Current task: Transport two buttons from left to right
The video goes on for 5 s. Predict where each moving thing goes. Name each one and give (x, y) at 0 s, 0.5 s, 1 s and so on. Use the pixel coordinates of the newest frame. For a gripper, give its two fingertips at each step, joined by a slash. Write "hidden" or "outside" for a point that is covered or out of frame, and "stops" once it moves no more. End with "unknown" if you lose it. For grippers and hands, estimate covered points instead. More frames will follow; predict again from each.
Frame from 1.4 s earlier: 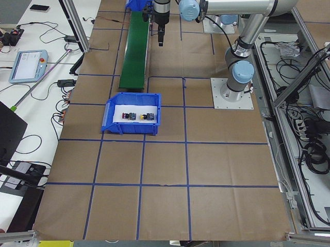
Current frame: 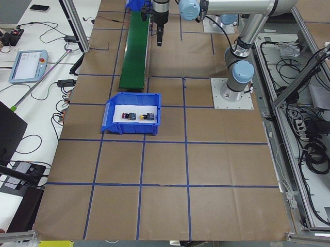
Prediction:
yellow-capped push button: (147, 117) (147, 117) (147, 117) (147, 117) (147, 117) (147, 117) (147, 117) (147, 117) (146, 117) (142, 110) (137, 96)
robot's left gripper: (159, 46)/(160, 36) (157, 59)/(157, 47) (155, 82)/(155, 69) (148, 100)/(150, 87) (142, 111)/(144, 97) (145, 118)/(146, 105) (148, 121)/(149, 109) (148, 122)/(149, 111) (147, 120)/(147, 114) (143, 114)/(143, 109) (138, 104)/(138, 98)

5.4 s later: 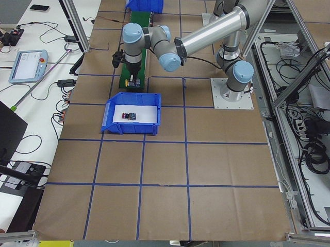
yellow-capped push button: (133, 83) (132, 78) (132, 73) (132, 69) (132, 67) (132, 66) (132, 64) hidden hidden hidden hidden
robot's left gripper: (134, 83)/(135, 78) (137, 71)/(138, 66) (133, 72)/(134, 67) (132, 72)/(133, 67) (127, 64)/(130, 54) (126, 56)/(130, 46) (123, 67)/(126, 56) (123, 92)/(126, 79) (126, 107)/(129, 94) (127, 114)/(130, 101) (128, 120)/(131, 107)

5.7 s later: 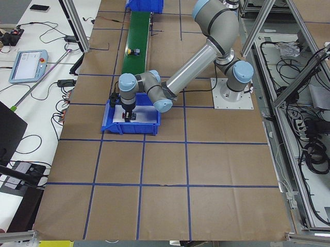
red-capped push button: (129, 116) (128, 115) (130, 106) (133, 95) (133, 82) (134, 74) (134, 69) (133, 67) (133, 70) (132, 73) (132, 73)
robot's left gripper: (128, 121)/(130, 112) (126, 117)/(127, 112) (128, 107)/(129, 101) (132, 100)/(133, 94) (133, 85)/(133, 80) (133, 71)/(133, 66) (134, 67)/(134, 63) (131, 72)/(132, 67) (131, 75)/(131, 71) (131, 76)/(132, 71) (130, 76)/(131, 67)
robot's right gripper: outside outside outside outside outside outside outside (149, 5)/outside (144, 8)/(146, 2) (143, 12)/(145, 6) (143, 14)/(145, 9)

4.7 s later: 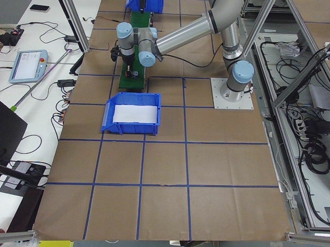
yellow-capped push button: hidden hidden hidden (137, 27) (137, 26) (137, 23) (136, 20) (134, 12) hidden hidden hidden
red-capped push button: (132, 74) (132, 72) (133, 69) (133, 67) (133, 65) (134, 62) (134, 60) (134, 58) (134, 56) (135, 53) (135, 51)
robot's left gripper: (131, 76)/(132, 71) (130, 75)/(131, 65) (137, 64)/(138, 54) (147, 50)/(148, 40) (156, 50)/(156, 40) stops
robot's right gripper: (143, 13)/(145, 8) (144, 16)/(146, 11) (143, 21)/(145, 15) (139, 20)/(141, 14) (140, 22)/(142, 16) (140, 26)/(142, 20) (140, 25)/(141, 22) (136, 12)/(137, 9) outside outside outside

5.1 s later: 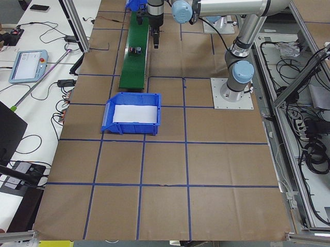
red-capped push button: (135, 50) (135, 48) (136, 46) (136, 44) (136, 42) (137, 39) (137, 38) (137, 36) (137, 34) (137, 32) (138, 30)
robot's right gripper: outside (155, 1)/outside (155, 2)/outside (155, 1)/outside outside outside outside outside outside outside (142, 6)/outside

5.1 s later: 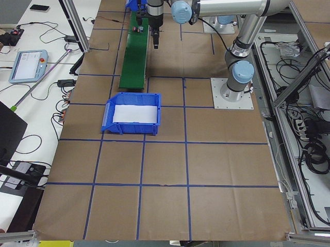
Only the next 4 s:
red-capped push button: (138, 29) (138, 28) (138, 26) (139, 24) (139, 22) (139, 21) hidden hidden hidden
robot's right gripper: (140, 8)/(140, 1) (139, 14)/(139, 8) (139, 18)/(140, 12) (139, 20)/(140, 15) (140, 25)/(141, 19) (141, 24)/(141, 20) (138, 13)/(138, 11) outside outside

